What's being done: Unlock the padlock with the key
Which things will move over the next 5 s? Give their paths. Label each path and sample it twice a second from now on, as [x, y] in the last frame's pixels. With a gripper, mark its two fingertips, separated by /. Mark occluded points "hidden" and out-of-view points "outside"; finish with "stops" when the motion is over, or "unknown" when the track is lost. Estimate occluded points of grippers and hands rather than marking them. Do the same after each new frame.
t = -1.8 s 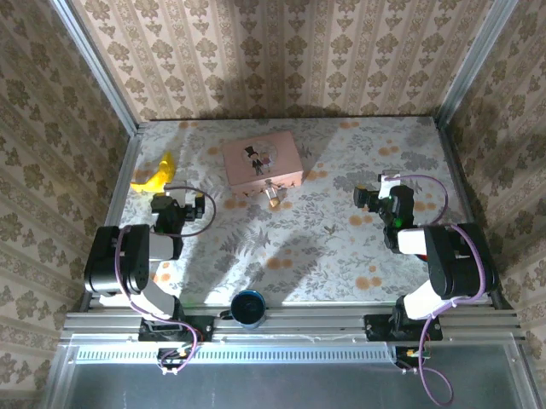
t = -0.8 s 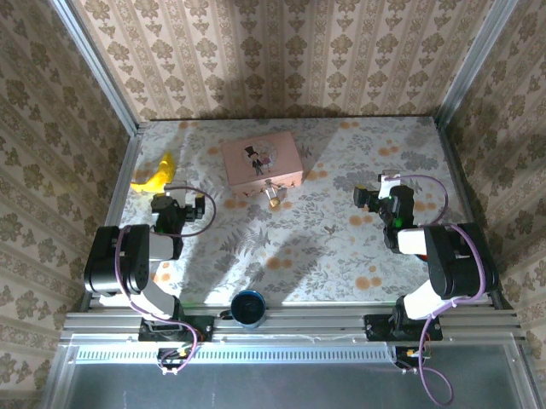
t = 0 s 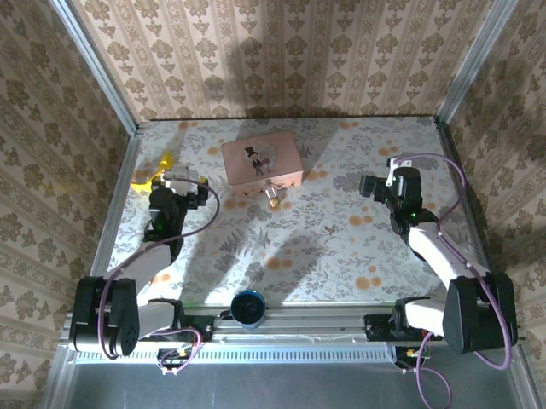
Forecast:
small metal key: [329, 229] [329, 229] hidden hidden hidden hidden hidden hidden hidden [301, 189] [300, 189]
robot's left gripper: [168, 176]/[200, 178] [186, 171]/[218, 174] [191, 173]/[222, 173] [192, 173]/[223, 173] [192, 173]/[223, 173] [193, 173]/[223, 173] [193, 173]/[224, 173] [193, 170]/[223, 168] [210, 172]/[238, 173] [267, 180]/[281, 187] [284, 180]/[292, 187]
robot's right gripper: [368, 178]/[399, 180] [342, 220]/[367, 221] [329, 232]/[344, 234] [325, 229]/[337, 230] [329, 231]/[337, 232] [331, 232]/[336, 232] [336, 233]/[336, 233] [332, 216]/[332, 216] [314, 195]/[314, 195] [304, 187]/[304, 187] [302, 188]/[302, 188]

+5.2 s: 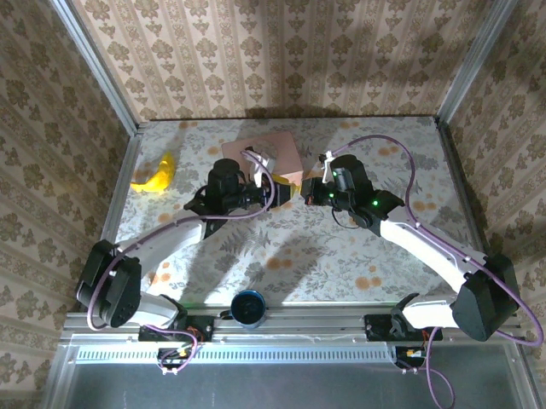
small metal key: [299, 189] [296, 189] [289, 192] [282, 199] [282, 205] [282, 207] [281, 206] [283, 205] [299, 205] [313, 216] hidden
robot's left gripper: [288, 182]/[295, 188] [293, 187]/[294, 187] [279, 185]/[280, 185] [282, 206]/[282, 206] [281, 207]/[281, 208] [281, 208]/[281, 209] [280, 206]/[280, 207] [268, 176]/[275, 192] [243, 169]/[272, 175] [246, 197]/[275, 198] [248, 204]/[275, 204]
robot's right gripper: [301, 187]/[301, 187] [300, 187]/[300, 187] [301, 193]/[314, 192] [289, 205]/[297, 196] [285, 213]/[287, 207] [284, 214]/[285, 210] [283, 211]/[283, 211] [285, 208]/[285, 208] [303, 206]/[303, 206] [318, 216]/[318, 216] [320, 214]/[320, 214]

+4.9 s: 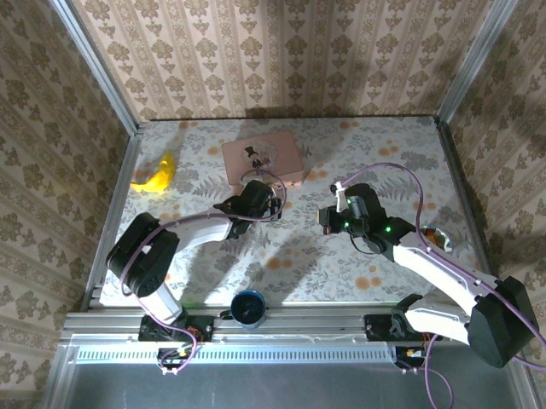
pink tin box: [262, 163] [262, 163] [262, 163] [262, 163] [262, 163] [262, 163] [262, 163] [262, 163] [264, 168] [268, 173] [270, 175]
robot's left gripper: [247, 205]/[274, 205] [248, 202]/[274, 202] [253, 198]/[278, 198] [251, 196]/[277, 196] [247, 199]/[272, 199] [254, 194]/[277, 195] [261, 196]/[275, 197] [266, 196]/[273, 196] [269, 205]/[276, 205] [277, 212]/[284, 212] [278, 213]/[285, 212]
robot's right gripper: [320, 214]/[320, 214] [321, 215]/[321, 215] [319, 211]/[319, 211] [319, 211]/[319, 211] [318, 211]/[318, 211] [318, 211]/[318, 211] [318, 211]/[318, 211] [317, 210]/[317, 210] [321, 223]/[321, 223] [323, 234]/[323, 234] [317, 239]/[317, 239]

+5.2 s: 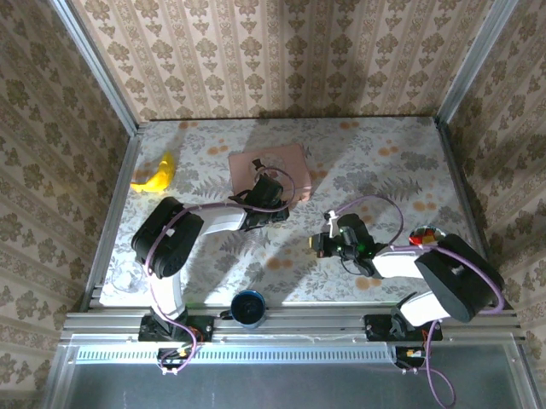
small metal key: [307, 239] [300, 235] [293, 231] [293, 228] [293, 228] [294, 228] [295, 228] [294, 226] stops
robot's left gripper: [278, 213]/[285, 212] [289, 213]/[296, 212] [290, 214]/[296, 212] [291, 213]/[298, 211] [292, 212]/[298, 210] stops
robot's right gripper: [311, 240]/[311, 240] [294, 237]/[294, 237] [292, 232]/[292, 232] [295, 231]/[295, 231] [296, 231]/[296, 231] [296, 231]/[296, 231] [299, 231]/[299, 231] [297, 229]/[297, 229] stops

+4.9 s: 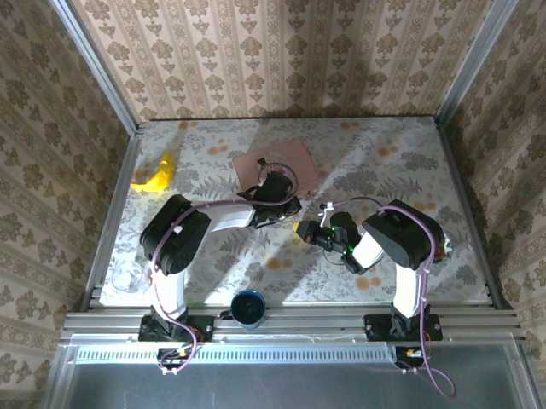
small metal key: [293, 223] [293, 223] [293, 223] [293, 222] [293, 221] [293, 220] [293, 218] [293, 217] [294, 216] [298, 216] [304, 218]
robot's right gripper: [296, 225]/[296, 225] [297, 225]/[297, 225] [297, 225]/[297, 225] [297, 225]/[297, 225] [297, 224]/[297, 224] [296, 223]/[296, 223] [296, 222]/[296, 222] [295, 220]/[295, 220] [297, 218]/[297, 218] [300, 216]/[306, 218] [309, 218]/[313, 220]

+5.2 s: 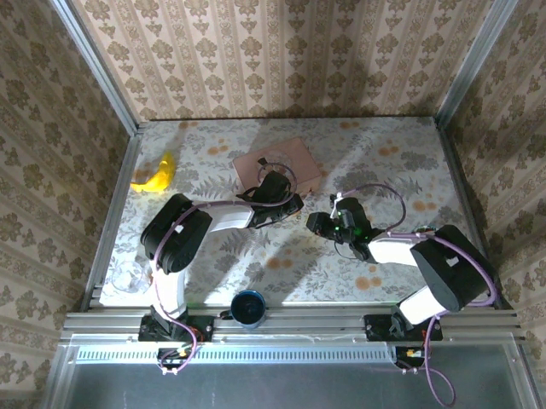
small metal key: [306, 218] [300, 215] [299, 214] [299, 214] [296, 213] [293, 211] [293, 211] [295, 212] [297, 212] [300, 214] [302, 215]
robot's right gripper: [308, 220]/[312, 222] [301, 217]/[305, 219] [301, 216]/[303, 217] [300, 218]/[300, 218] [299, 218]/[299, 218] [296, 214]/[296, 214] [296, 214]/[296, 214] [300, 215]/[305, 216] [300, 214]/[306, 214] [298, 214]/[303, 214] [307, 219]/[312, 220]

